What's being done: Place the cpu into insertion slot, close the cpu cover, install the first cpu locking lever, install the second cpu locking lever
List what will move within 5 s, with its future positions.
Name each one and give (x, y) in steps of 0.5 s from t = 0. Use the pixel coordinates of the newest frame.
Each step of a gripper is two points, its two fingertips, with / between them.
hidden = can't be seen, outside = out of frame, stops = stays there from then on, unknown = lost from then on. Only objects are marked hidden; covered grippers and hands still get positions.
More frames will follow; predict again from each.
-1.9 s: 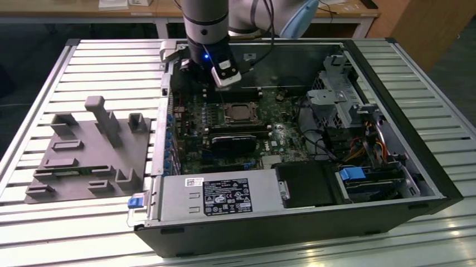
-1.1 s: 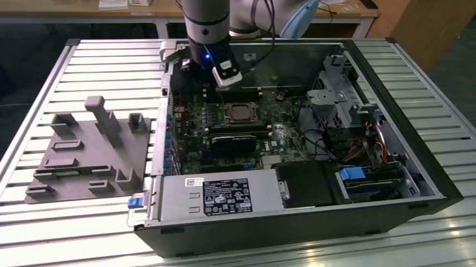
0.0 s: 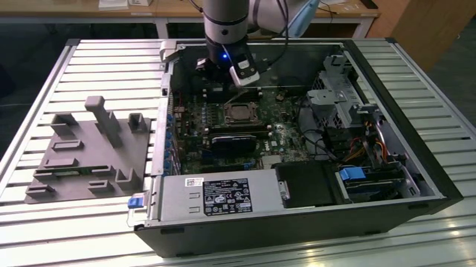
gripper: (227, 94)/(227, 94) (230, 94)/(230, 94) (232, 94)/(232, 94) (235, 94)/(235, 94) (237, 94)/(237, 94) (238, 95)/(238, 95) (240, 95)/(239, 95) stops

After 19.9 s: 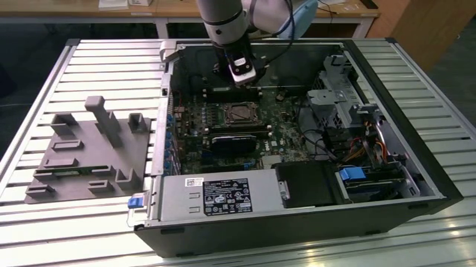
gripper: (246, 96)/(246, 96) (245, 97)/(245, 97) (243, 98)/(243, 98) (241, 100)/(240, 100) (241, 101)/(240, 101) (241, 103)/(241, 103) (241, 105)/(241, 105) (242, 107)/(242, 107) stops

